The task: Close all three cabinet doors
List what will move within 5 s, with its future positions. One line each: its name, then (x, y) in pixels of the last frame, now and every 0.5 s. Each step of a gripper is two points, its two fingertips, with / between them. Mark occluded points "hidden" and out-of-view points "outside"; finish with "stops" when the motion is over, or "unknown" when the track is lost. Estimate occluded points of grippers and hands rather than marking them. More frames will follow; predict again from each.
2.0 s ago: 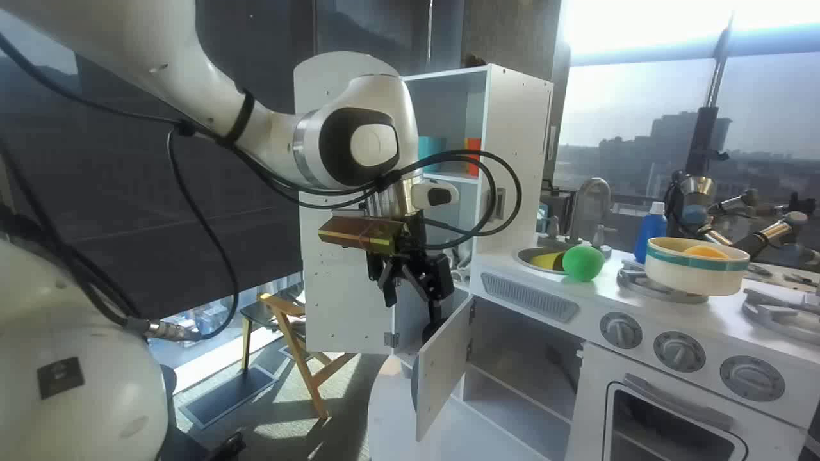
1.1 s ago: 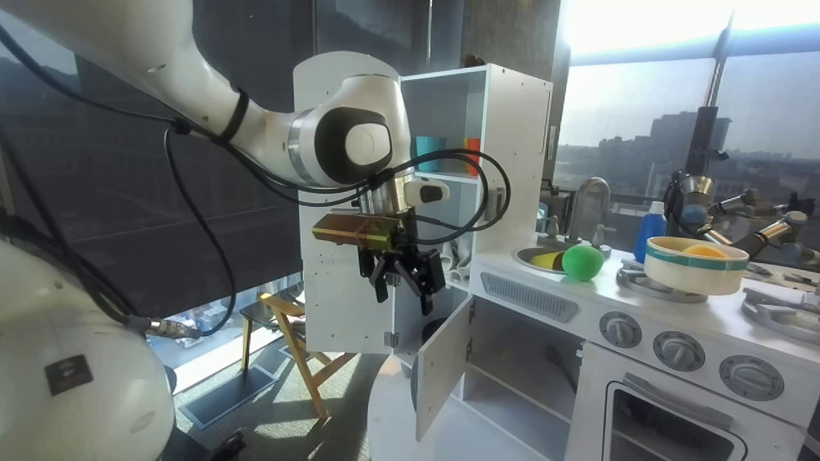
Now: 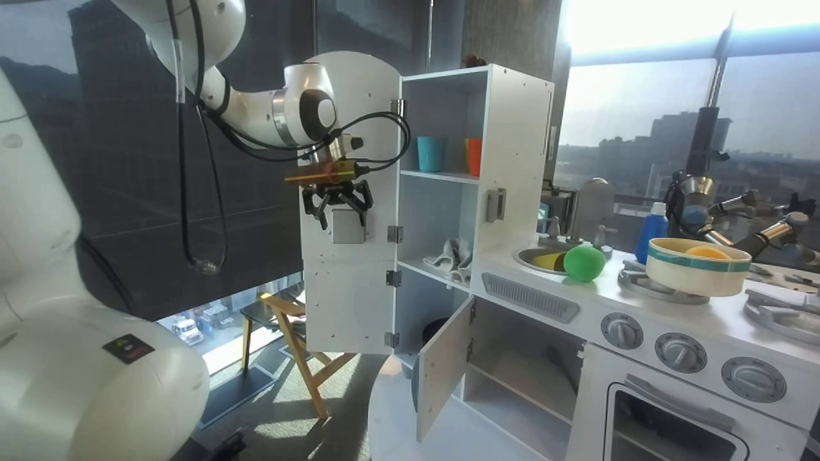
gripper: (363, 224)/(327, 228) (345, 202)/(309, 206) (309, 194)/(273, 199) (292, 190)/(259, 195) (288, 182)/(256, 184) (277, 187)/(242, 188) (281, 183)/(247, 187) (282, 183)/(249, 194) (303, 177)/(276, 194) (305, 174)/(274, 188) (308, 172)/(277, 184)

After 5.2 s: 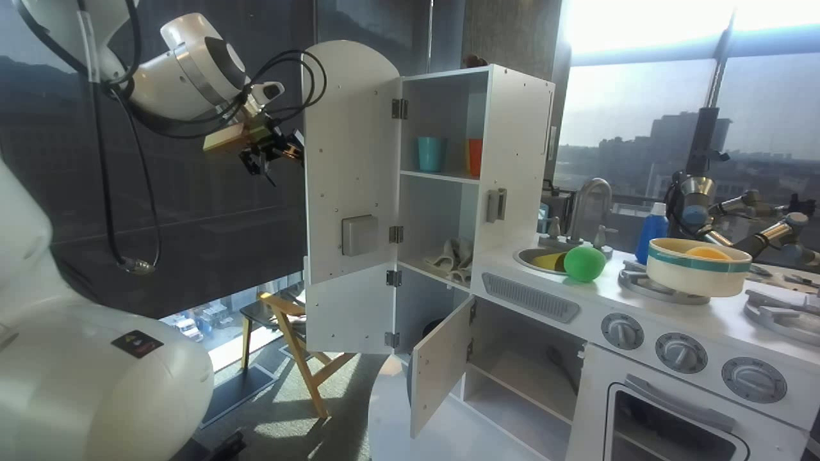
tall arched white fridge door: (351, 163) (363, 165) (392, 169) (418, 170) (430, 169) (436, 169) stops
gripper: (310, 172)/(279, 183) (333, 165)/(304, 173) (374, 160)/(347, 169) (411, 167)/(381, 178) (423, 168)/(390, 178) (438, 173)/(404, 185) (439, 170)/(406, 182) (404, 193)/(371, 199) (368, 233)/(336, 227) (370, 240)/(344, 228) (352, 257)/(327, 246)

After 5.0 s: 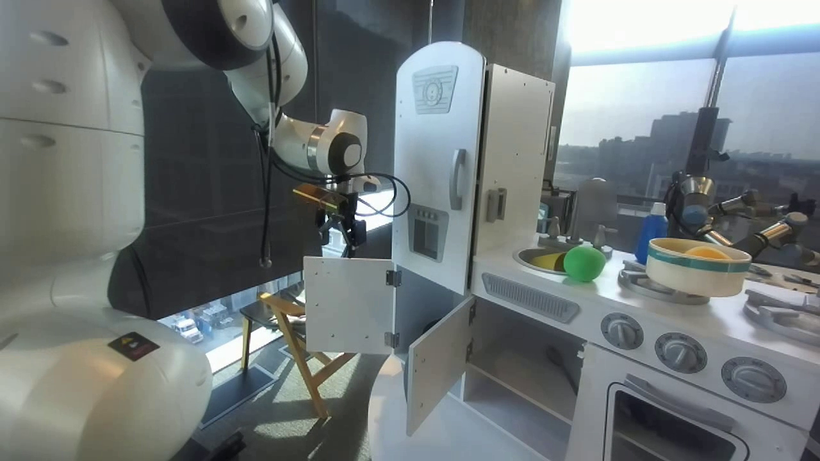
small white freezer door: (348, 305) (348, 305) (348, 305) (349, 311) (349, 318) (354, 326) (372, 334) (389, 339) (405, 337) (420, 335) (427, 334)
gripper: (352, 257)/(327, 246) (344, 254)/(317, 247) (351, 253)/(322, 248) (352, 259)/(323, 253) (352, 262)/(323, 255) (364, 274)/(335, 265) (357, 283)/(327, 275) (353, 295)/(321, 288) (390, 308)/(357, 303) (424, 314)/(389, 312) (411, 317)/(377, 313)

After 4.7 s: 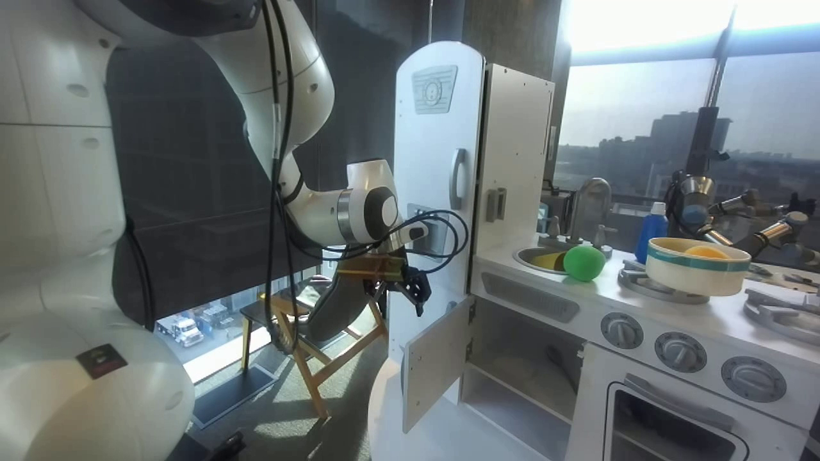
tall arched white fridge door: (438, 168) (437, 168) (436, 168) (434, 169) (430, 169) (426, 170) (422, 170) (415, 170) (412, 170) (425, 169) (436, 168)
white sink cabinet door: (436, 362) (436, 362) (440, 365) (457, 372) (463, 375) (465, 376) (465, 376) (461, 373) stops
gripper: (419, 313)/(385, 311) (408, 326)/(374, 321) (414, 350)/(381, 340) (445, 363)/(414, 352) (479, 356)/(450, 348) (489, 351)/(463, 338) (481, 341)/(457, 336) (415, 320)/(391, 315) (415, 305)/(388, 299) (431, 277)/(404, 274) (443, 267)/(415, 267)

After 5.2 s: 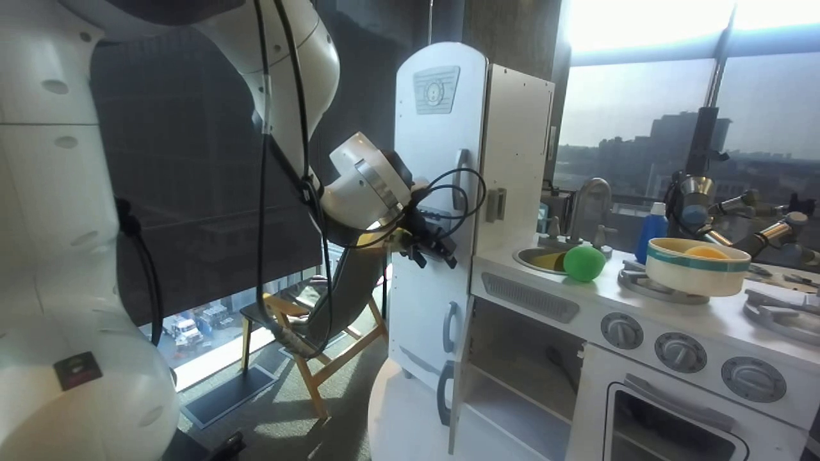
white sink cabinet door: (457, 371) (457, 371) (456, 371) (456, 371) (456, 371) (456, 371) (458, 372) (464, 374) (474, 377) (487, 378) (499, 377)
gripper: (452, 264)/(424, 265) (461, 265)/(432, 267) (436, 291)/(409, 286) (411, 322)/(387, 313) (401, 337)/(378, 324) (401, 347)/(378, 334) (413, 355)/(388, 343) (452, 361)/(424, 349) (475, 364)/(445, 349) (495, 365)/(463, 343) (521, 370)/(488, 345)

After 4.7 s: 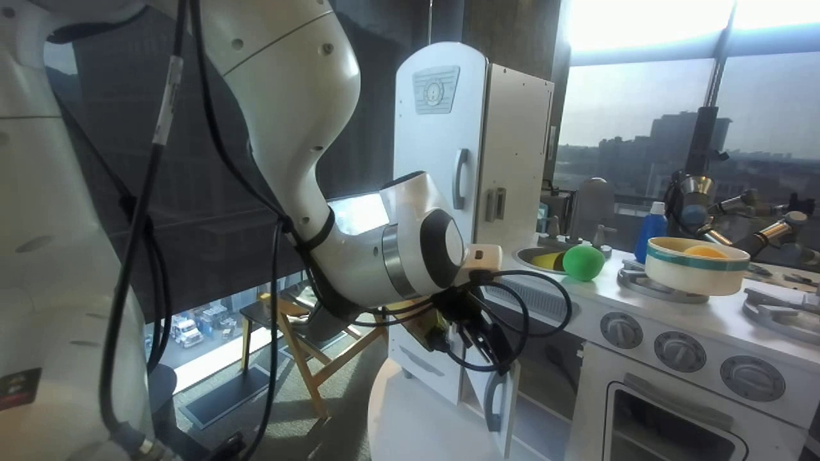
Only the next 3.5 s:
white sink cabinet door: (491, 378) (503, 377) (515, 370) (522, 364) stops
gripper: (502, 369)/(470, 345) (529, 368)/(495, 343) (546, 381)/(512, 355) (566, 378)/(528, 355) (570, 368)/(530, 347) (550, 376)/(512, 353) (480, 428)/(450, 395) (453, 394)/(429, 365)

